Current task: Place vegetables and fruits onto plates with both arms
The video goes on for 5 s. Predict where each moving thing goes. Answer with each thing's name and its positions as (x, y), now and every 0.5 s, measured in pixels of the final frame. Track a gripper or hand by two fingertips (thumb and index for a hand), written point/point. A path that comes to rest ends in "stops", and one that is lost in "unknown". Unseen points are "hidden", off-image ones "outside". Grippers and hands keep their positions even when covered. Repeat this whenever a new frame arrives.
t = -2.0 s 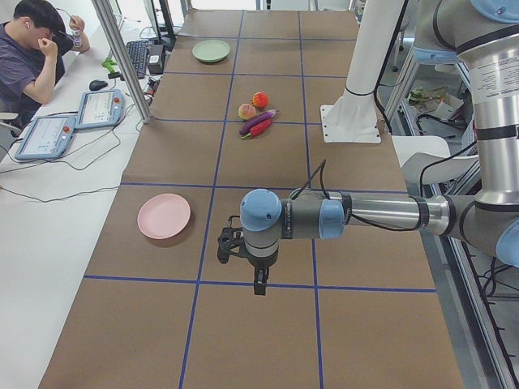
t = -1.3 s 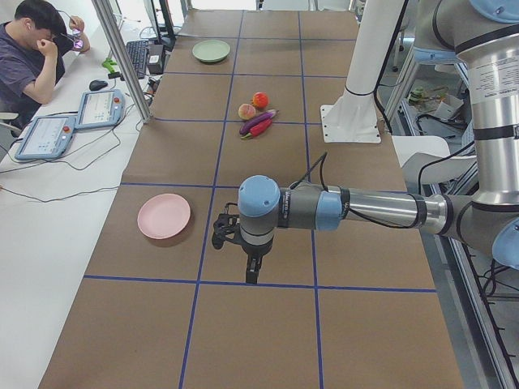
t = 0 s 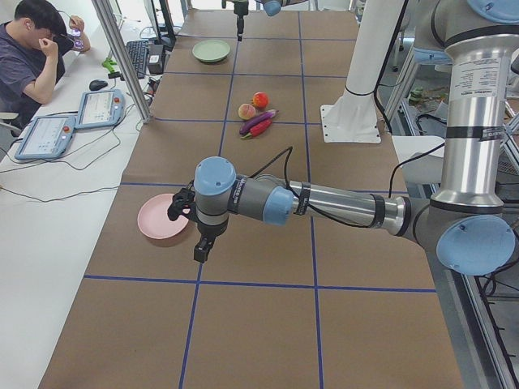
red-orange round fruit: (260, 100) (260, 100) (260, 100) (260, 100) (260, 99) (258, 96) (256, 94) (247, 84) (232, 64) (221, 49) (217, 48)
hand on the left: (41, 40)/(47, 38) (41, 39)/(47, 37) (42, 38)/(47, 37) (42, 38)/(47, 36) (42, 37)/(46, 35) (40, 35)/(44, 32) (38, 33)/(42, 30) (36, 31)/(40, 28) (26, 28)/(32, 24) (16, 22)/(21, 15) (43, 15)/(43, 8)
hand on the right: (71, 26)/(70, 19) (71, 25)/(70, 19) (71, 25)/(69, 19) (71, 25)/(69, 19) (68, 25)/(67, 18) (62, 23)/(60, 17) (55, 21)/(53, 15) (50, 21)/(47, 15) (51, 24)/(47, 18) (60, 35)/(57, 31) (69, 66)/(65, 70)
robot's right gripper: (239, 42)/(238, 37) (248, 80)/(251, 73) (255, 102)/(258, 92) (256, 100)/(258, 89) (259, 101)/(260, 90) (262, 104)/(263, 92) (262, 104)/(262, 95) (250, 91)/(251, 82) (234, 66)/(233, 58) (224, 52)/(222, 45) (219, 50)/(217, 44)

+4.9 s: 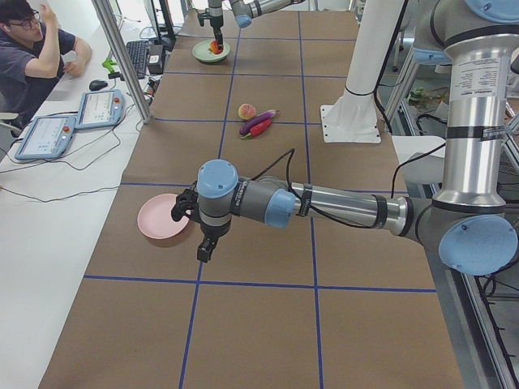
yellow-pink peach: (247, 112) (247, 112) (247, 112) (247, 112) (247, 112) (247, 112) (247, 112) (247, 112) (240, 103) (229, 91) (219, 78)
hand on the left: (41, 12)/(41, 5) (64, 39)/(67, 35) (84, 62)/(89, 61) (85, 62)/(90, 61) (86, 62)/(91, 61) (86, 62)/(92, 61) (86, 62)/(92, 60) (86, 61)/(92, 59) (86, 61)/(91, 59) stops
hand on the right: (68, 66)/(64, 70) (74, 62)/(73, 68) (80, 59)/(81, 66) (81, 59)/(86, 65) (82, 59)/(88, 65) (83, 59)/(88, 65) (83, 58)/(89, 63) stops
robot's right gripper: (219, 50)/(217, 44) (219, 49)/(216, 42) (213, 52)/(212, 44) (217, 77)/(220, 69) (231, 102)/(236, 92) (242, 111)/(246, 98) (247, 115)/(251, 102) (246, 116)/(250, 103) (248, 118)/(251, 105) (243, 113)/(245, 102) (223, 88)/(224, 78)

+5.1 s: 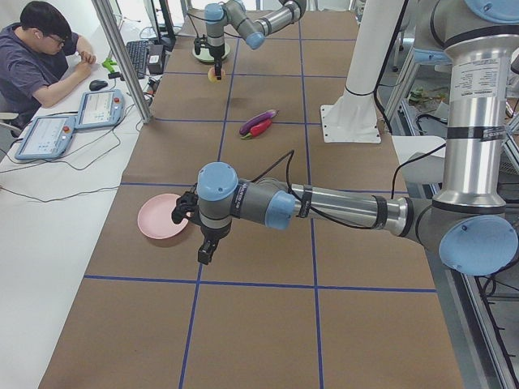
yellow-pink peach: (217, 75) (213, 63) (210, 52) (208, 41) (209, 44) (211, 47) stops
robot's left gripper: (208, 259)/(221, 233) (208, 258)/(222, 233) (208, 258)/(222, 232) (209, 258)/(222, 233) (208, 258)/(222, 232) (205, 244)/(217, 218) (208, 189)/(214, 167) (229, 153)/(228, 135) (255, 133)/(249, 119) (260, 130)/(252, 119) (261, 133)/(253, 123)
robot's right gripper: (219, 80)/(219, 71) (212, 54)/(210, 46) (210, 39)/(207, 34) (211, 43)/(208, 38) (208, 43)/(204, 36) (205, 49)/(204, 42) (208, 49)/(207, 43) (212, 48)/(211, 41) stops

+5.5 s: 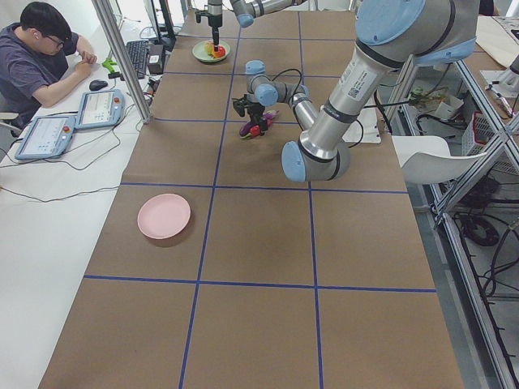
red chili pepper: (259, 129) (259, 129) (259, 129) (259, 129) (259, 129) (258, 129) (258, 129) (258, 128) (259, 127) (259, 126) (232, 144)
robot's left gripper: (262, 136)/(254, 125) (262, 135)/(254, 124) (262, 133)/(255, 124) (261, 134)/(256, 127) (261, 134)/(256, 127) (261, 134)/(256, 127) (260, 135)/(255, 128) (260, 134)/(255, 127) (259, 133)/(257, 129) (257, 130)/(255, 126) (236, 139)/(235, 135)

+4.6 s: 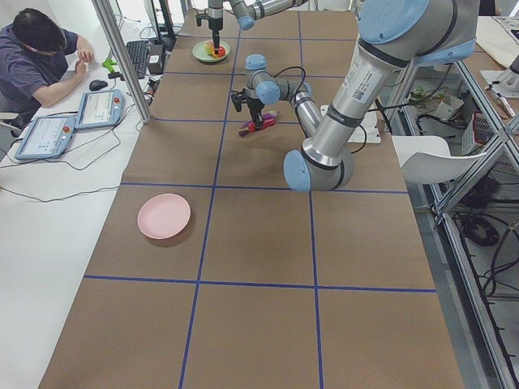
red chili pepper: (259, 126) (227, 147) (195, 173) (169, 213) (166, 217) (162, 221) stops
robot's left gripper: (256, 131)/(254, 127) (230, 142)/(229, 137) (186, 177)/(187, 172) (161, 217)/(162, 210) (152, 218)/(154, 211) (149, 206)/(152, 191) (175, 172)/(175, 154) (228, 136)/(223, 121) (246, 120)/(238, 109) (251, 123)/(242, 113) (254, 127)/(246, 118)
robot's right gripper: (216, 55)/(214, 48) (216, 55)/(215, 48) (216, 54)/(215, 47) (219, 41)/(218, 34) (241, 17)/(238, 10) (257, 4)/outside stops

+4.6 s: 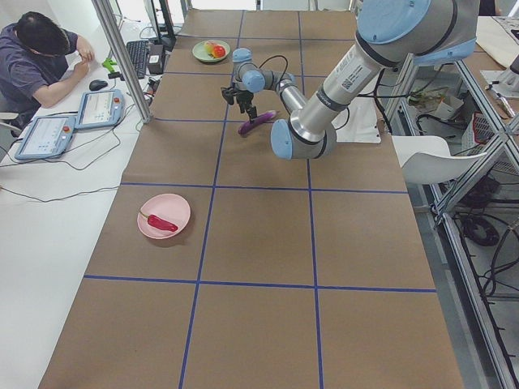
purple eggplant: (257, 122) (257, 122) (256, 122) (244, 129) (217, 147) (189, 165) (173, 185) (170, 205) stops
robot's left gripper: (251, 123)/(243, 114) (254, 128)/(247, 119) (253, 128)/(248, 122) (248, 123)/(245, 118) (225, 119)/(224, 114) (185, 149)/(190, 144) (156, 190)/(164, 186) (155, 201)/(164, 196) (153, 201)/(170, 190) (151, 204)/(168, 191) (157, 226)/(171, 204)

